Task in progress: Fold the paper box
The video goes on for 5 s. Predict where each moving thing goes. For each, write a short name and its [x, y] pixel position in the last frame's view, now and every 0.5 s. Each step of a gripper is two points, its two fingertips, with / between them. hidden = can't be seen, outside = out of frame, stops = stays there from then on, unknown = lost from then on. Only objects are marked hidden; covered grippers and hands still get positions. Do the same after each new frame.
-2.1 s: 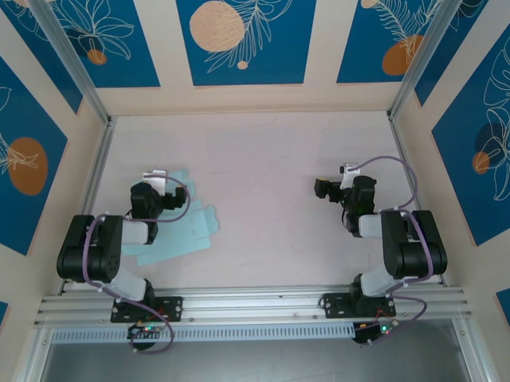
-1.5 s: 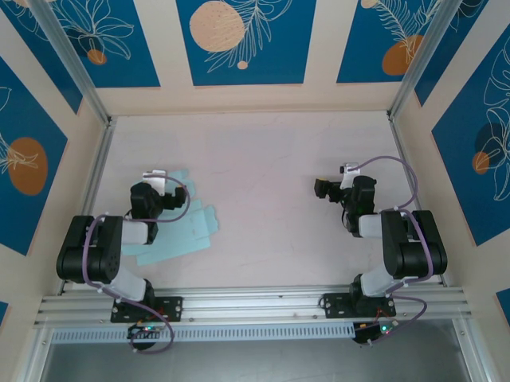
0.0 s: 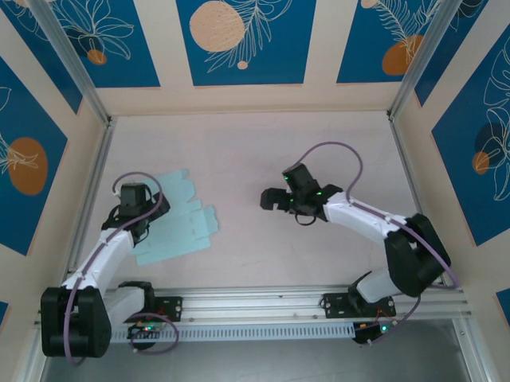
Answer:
light blue paper box blank: [166, 220] [166, 220] [177, 214] [204, 201] [232, 188] [243, 183] [243, 183] [244, 183] [248, 184] [241, 182] [237, 186]
robot's left gripper: [134, 216]/[160, 201] [139, 219]/[164, 205] [141, 218]/[165, 204] [148, 209]/[173, 197] [158, 184]/[179, 175] [190, 167]/[205, 161] [210, 169]/[223, 165] [213, 170]/[225, 165] [218, 168]/[219, 168] [205, 170]/[205, 170] [201, 177]/[201, 177]
robot's right gripper: [266, 201]/[291, 204] [211, 217]/[228, 217] [208, 223]/[217, 223] [222, 215]/[222, 215] [275, 189]/[276, 189] [279, 185]/[294, 185] [289, 181]/[310, 184] [290, 185]/[312, 192] [288, 200]/[306, 211] [267, 208]/[283, 222] [249, 200]/[261, 214]

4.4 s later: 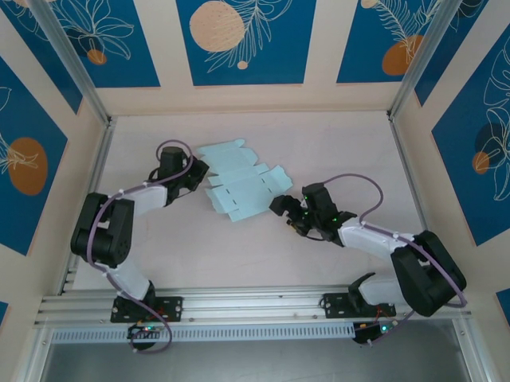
light blue paper box blank: [241, 181] [237, 185] [234, 186] [232, 185] [237, 179] [248, 196] [250, 198] [248, 195] [248, 201] [255, 205] [255, 201]
robot's left gripper: [207, 167]/[207, 167] [202, 176]/[202, 176] [199, 182]/[199, 182] [194, 201]/[200, 187] [173, 188]/[188, 169] [184, 160]/[203, 158] [210, 163]/[220, 170] [211, 163]/[221, 171] [218, 164]/[220, 165] [220, 178]/[220, 178] [221, 172]/[221, 172]
robot's right gripper: [272, 206]/[287, 220] [252, 202]/[264, 217] [250, 200]/[258, 209] [257, 193]/[258, 194] [262, 175]/[263, 175] [267, 181]/[268, 180] [265, 177]/[266, 176] [259, 169]/[259, 168] [258, 174]/[259, 173] [257, 177]/[267, 164] [279, 132]/[300, 133]

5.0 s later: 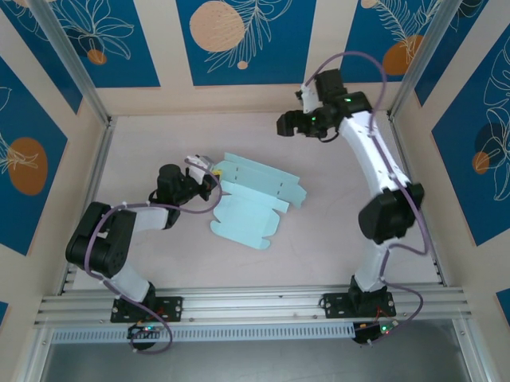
light blue paper box blank: [255, 201] [248, 199] [237, 202] [234, 203] [242, 205] [250, 208] [250, 210] [248, 211] [243, 212] [253, 199] [260, 196]
robot's left gripper: [221, 172]/[221, 172] [217, 169]/[217, 169] [214, 169]/[214, 169] [214, 170]/[215, 170] [213, 173]/[213, 173] [216, 183]/[216, 183] [223, 175]/[223, 175] [220, 182]/[220, 182] [217, 182]/[217, 182] [216, 181]/[216, 181] [221, 179]/[221, 179]
robot's right gripper: [279, 131]/[301, 132] [259, 161]/[280, 161] [254, 168]/[276, 167] [248, 168]/[270, 166] [240, 178]/[262, 177] [251, 179]/[274, 177] [263, 176]/[287, 176] [256, 182]/[273, 176] [248, 182]/[260, 174] [246, 175]/[256, 169] [245, 159]/[257, 149]

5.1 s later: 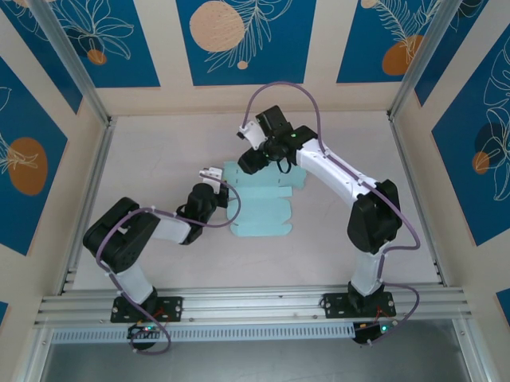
light blue paper box blank: [261, 197] [259, 197] [256, 196] [250, 187] [247, 195] [246, 201] [246, 207] [253, 209] [261, 204] [266, 202] [266, 200]
robot's left gripper: [222, 179]/[222, 179] [221, 178]/[221, 178] [222, 178]/[222, 178] [191, 151]/[211, 163] [214, 148]/[223, 168] [223, 158]/[228, 174] [227, 167]/[229, 174] [229, 177]/[229, 178] [237, 179]/[237, 179] stops
robot's right gripper: [244, 163]/[257, 151] [254, 168]/[267, 153] [261, 171]/[263, 168] [259, 165]/[260, 164] [255, 173]/[255, 172] [252, 178]/[252, 177] [251, 180]/[251, 179] [251, 185]/[256, 171] [276, 150]/[296, 147] [278, 166]/[296, 170] [273, 159]/[292, 163]

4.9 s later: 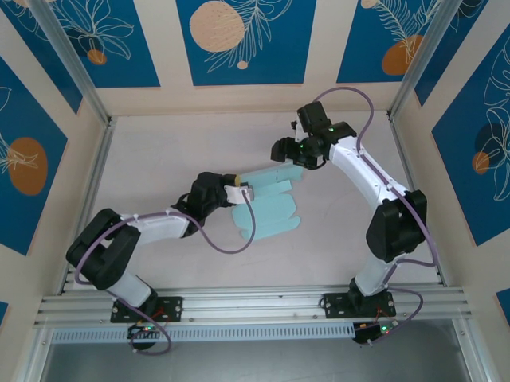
light blue paper box blank: [266, 201] [268, 200] [269, 199] [269, 198] [269, 200] [272, 205] [277, 208] [284, 203] [285, 201] stops
robot's left gripper: [238, 178]/[238, 178] [239, 177]/[239, 177] [240, 177]/[240, 177] [240, 177]/[240, 177] [239, 177]/[239, 178] [240, 175]/[240, 180] [242, 177]/[242, 190] [251, 131]/[268, 156] [250, 177]/[268, 191] [247, 177]/[263, 186] [259, 180]/[268, 192]
robot's right gripper: [275, 158]/[294, 162] [269, 164]/[287, 168] [270, 156]/[289, 159] [268, 161]/[286, 164] [267, 167]/[276, 170] [269, 166]/[276, 169] [270, 168]/[274, 170] [272, 166]/[276, 167] [270, 164]/[273, 165] stops

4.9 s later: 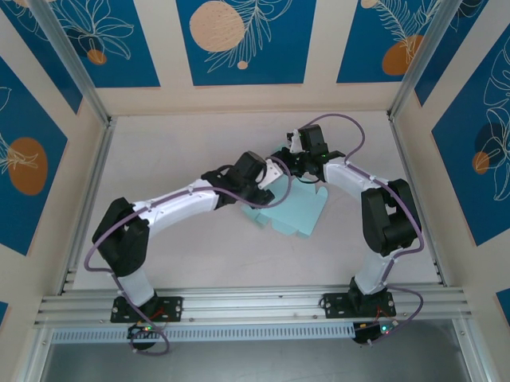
light blue paper box blank: [285, 198] [283, 200] [280, 202] [276, 200] [274, 198] stops
robot's left gripper: [257, 181]/[268, 194] [260, 179]/[266, 188] [259, 179]/[259, 180] [259, 179]/[259, 179] [267, 173]/[267, 173] stops
robot's right gripper: [269, 163]/[272, 165] [270, 162]/[272, 163] [271, 163]/[273, 165] [272, 163]/[276, 167] [287, 159]/[297, 167] [304, 179]/[312, 186] [300, 178]/[308, 184] [297, 180]/[305, 185] [292, 172]/[298, 177] [289, 174]/[291, 176] [296, 175]/[299, 178]

